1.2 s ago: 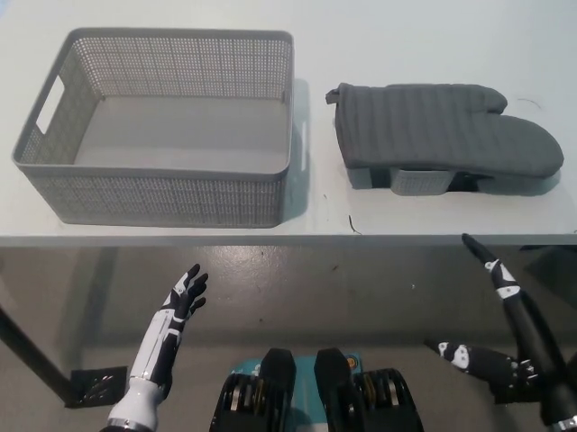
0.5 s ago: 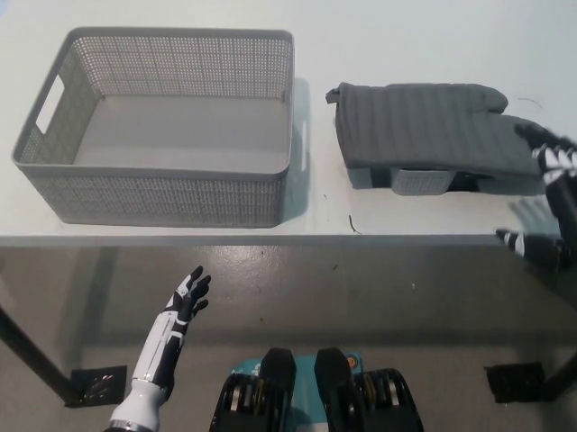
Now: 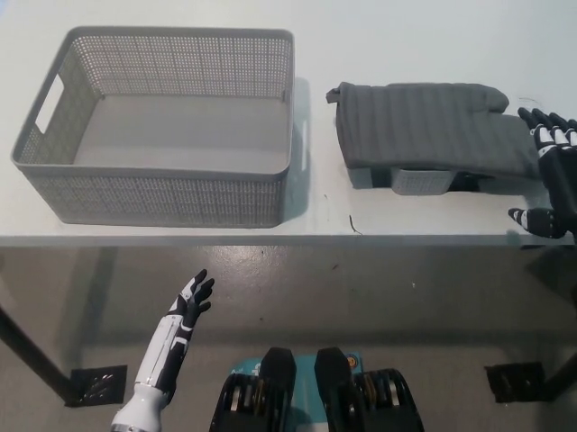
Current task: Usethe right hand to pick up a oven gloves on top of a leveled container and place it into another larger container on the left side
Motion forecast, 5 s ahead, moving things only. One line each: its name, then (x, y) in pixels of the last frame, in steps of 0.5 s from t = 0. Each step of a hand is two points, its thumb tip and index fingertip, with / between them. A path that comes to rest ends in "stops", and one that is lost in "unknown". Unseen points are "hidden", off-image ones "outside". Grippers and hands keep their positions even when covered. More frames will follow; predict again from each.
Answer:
gray quilted oven mitt: (444, 129) (444, 129) (444, 129) (444, 129) (441, 122) (440, 95) hidden hidden (187, 2) (141, 26) (153, 72)
left robot hand: (194, 302)/(206, 269) (198, 306)/(209, 270) (204, 310)/(213, 274) (206, 314)/(215, 277) (208, 316)/(217, 278) (211, 318)/(220, 279) (215, 319)/(223, 279) (217, 321)/(225, 279) (220, 322)/(225, 280) stops
right robot hand: (508, 212)/(519, 109) (481, 202)/(490, 104) (473, 198)/(478, 102) (478, 192)/(481, 104) (482, 176)/(479, 120) (481, 151)/(475, 112) (498, 60)/(494, 40) outside (234, 34)/(227, 0) (210, 59)/(193, 23) (194, 84)/(194, 15)

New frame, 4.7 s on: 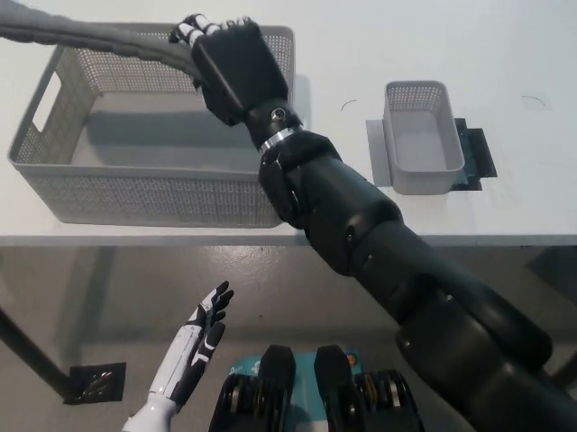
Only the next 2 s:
gray quilted oven mitt: (110, 41) (182, 93) stops
right robot hand: (194, 76)/(170, 38) (195, 90)/(209, 0) (274, 15)/(302, 0) (433, 0)/(482, 0) (443, 278)/(501, 186)

